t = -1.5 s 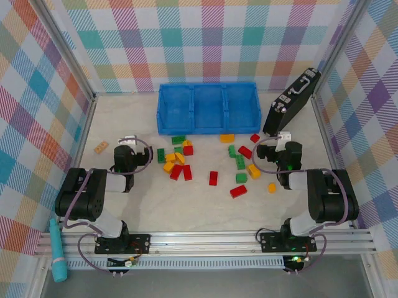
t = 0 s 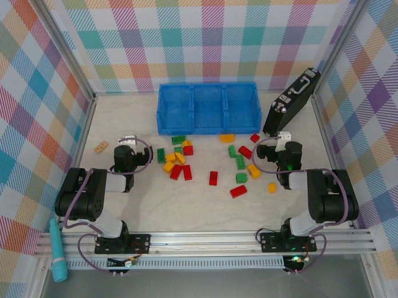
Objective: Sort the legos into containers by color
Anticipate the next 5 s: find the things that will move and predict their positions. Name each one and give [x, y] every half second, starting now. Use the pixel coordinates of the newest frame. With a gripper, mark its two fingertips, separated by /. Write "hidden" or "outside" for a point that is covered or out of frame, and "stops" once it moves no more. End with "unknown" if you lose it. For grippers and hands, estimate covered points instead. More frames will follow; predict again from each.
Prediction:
yellow rounded lego brick: [254, 171] [254, 171] [254, 171] [254, 171] [254, 171] [254, 171] [254, 171] [253, 171] [253, 171] hidden [243, 120]
robot's left gripper: [127, 148]/[148, 147] [127, 148]/[148, 147] [127, 148]/[148, 147] [127, 148]/[148, 147] [104, 80]/[131, 79] [109, 93]/[135, 95] [119, 103]/[143, 106] [115, 105]/[140, 107] [116, 106]/[141, 109] [124, 107]/[147, 109] [127, 104]/[150, 107]
robot's right gripper: [261, 144]/[281, 143] [261, 144]/[281, 143] [263, 134]/[284, 134] [264, 147]/[282, 153] [255, 163]/[273, 169] [249, 168]/[267, 172] [248, 169]/[262, 170] [248, 171]/[257, 171] [249, 160]/[256, 160] [237, 113]/[244, 112] [233, 114]/[242, 111]

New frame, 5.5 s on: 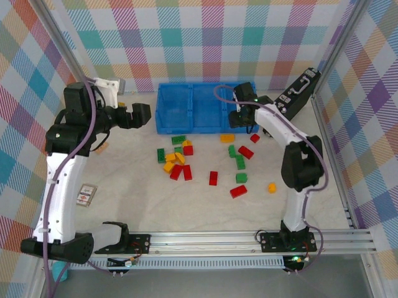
green narrow lego brick: [232, 151] [232, 151] [232, 151] [229, 145] [224, 138] [214, 126] [209, 122] [208, 123] [206, 124] stops
robot's left gripper: [126, 105]/[149, 108] [124, 105]/[147, 109] [126, 105]/[149, 109] [126, 105]/[149, 109] [125, 106]/[148, 110] [126, 107]/[149, 111] [126, 108]/[149, 112] [124, 110]/[147, 116] [123, 111]/[147, 117] [125, 112]/[149, 118] [128, 112]/[151, 117]
robot's right gripper: [234, 123]/[245, 121] [226, 139]/[237, 137] [224, 148]/[235, 146] [228, 150]/[234, 149] [217, 129]/[223, 128] [205, 118]/[210, 116] [205, 119]/[210, 117] [204, 120]/[214, 116] [227, 140]/[242, 135] [242, 148]/[258, 145] [236, 152]/[253, 150]

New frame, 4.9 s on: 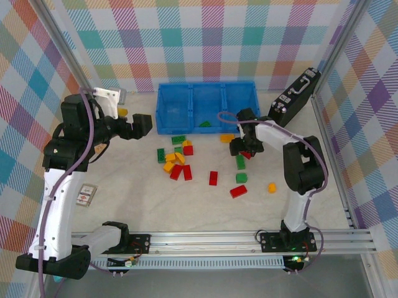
red long lego brick: [246, 152] [246, 152] [247, 149] [228, 118] [182, 93] [169, 106] hidden hidden hidden [182, 109] [182, 109]
robot's left gripper: [128, 112]/[151, 117] [130, 111]/[152, 116] [130, 111]/[153, 116] [122, 110]/[147, 116] [114, 109]/[141, 116] [118, 106]/[144, 113] [118, 106]/[144, 113] [116, 107]/[142, 114] [113, 111]/[140, 118] stops
robot's right gripper: [236, 153]/[253, 151] [238, 153]/[253, 151] [242, 152]/[249, 152] [223, 113]/[229, 111] [178, 94]/[184, 90] [170, 110]/[174, 105] [173, 113]/[178, 104] [174, 111]/[184, 102] [179, 132]/[194, 130] [180, 146]/[194, 145] [185, 149]/[191, 148]

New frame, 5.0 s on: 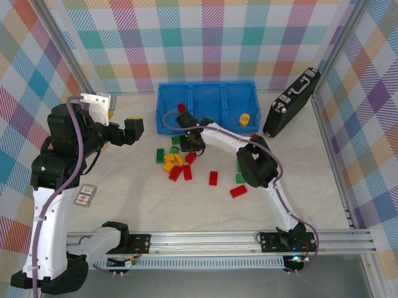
red square lego brick: [190, 158] [194, 161] [196, 163] [195, 163] hidden hidden hidden [178, 122] stops
robot's left gripper: [114, 113]/[140, 119] [113, 113]/[140, 119] [114, 113]/[140, 119] [113, 112]/[140, 118] [113, 112]/[140, 118] [112, 112]/[139, 117] [114, 112]/[141, 117] [115, 112]/[141, 117] [115, 108]/[142, 113] [117, 108]/[143, 112] [121, 108]/[146, 112]
robot's right gripper: [185, 149]/[191, 148] [187, 154]/[201, 151] [191, 162]/[207, 158] [191, 165]/[202, 163] [193, 154]/[199, 152] [177, 109]/[182, 105] [176, 114]/[183, 107] [189, 116]/[200, 107] [229, 150]/[245, 149] [230, 164]/[246, 164] [238, 166]/[248, 166]

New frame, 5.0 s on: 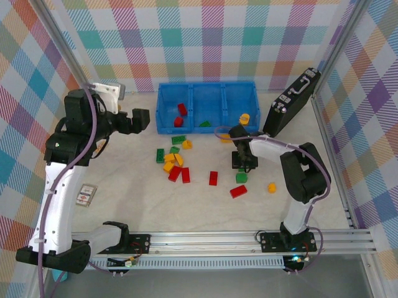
green long lego brick: [241, 165] hidden hidden hidden hidden [213, 109] [213, 109] hidden hidden hidden hidden
robot's left gripper: [121, 108]/[146, 112] [120, 108]/[146, 112] [119, 107]/[145, 112] [121, 107]/[146, 112] [124, 108]/[149, 112] [127, 108]/[151, 112] [130, 109]/[153, 112] [130, 109]/[154, 113] [129, 110]/[153, 113] [125, 109]/[150, 113] [124, 110]/[149, 114]
robot's right gripper: [238, 166]/[247, 166] [236, 154]/[242, 154] [223, 108]/[229, 106] [200, 105]/[204, 101] [201, 111]/[206, 105] [208, 122]/[218, 114] [236, 170]/[253, 170] [234, 177]/[250, 178] [235, 161]/[244, 161] [215, 105]/[223, 101] [200, 112]/[206, 106]

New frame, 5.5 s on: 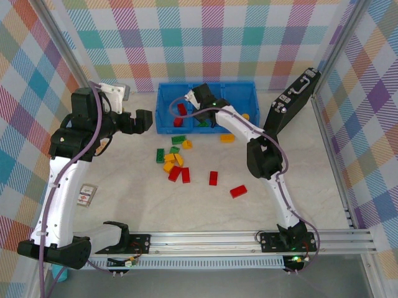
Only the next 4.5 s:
yellow long lego brick: [227, 138] [227, 138] [227, 138] [227, 138] hidden hidden hidden hidden [232, 110] [232, 110]
robot's left gripper: [125, 110]/[149, 114] [121, 110]/[147, 115] [121, 111]/[146, 116] [123, 111]/[148, 115] [124, 110]/[149, 114] [123, 110]/[148, 113] [121, 109]/[146, 113] [122, 108]/[147, 112] [118, 107]/[144, 111] [109, 109]/[137, 114]
robot's right gripper: [199, 113]/[209, 102] [209, 122]/[230, 119] [217, 138]/[238, 139] [220, 139]/[240, 140] [222, 138]/[237, 138] [225, 140]/[237, 140] [230, 113]/[243, 111] [236, 103]/[248, 102] [233, 109]/[249, 106] [250, 132]/[273, 134]

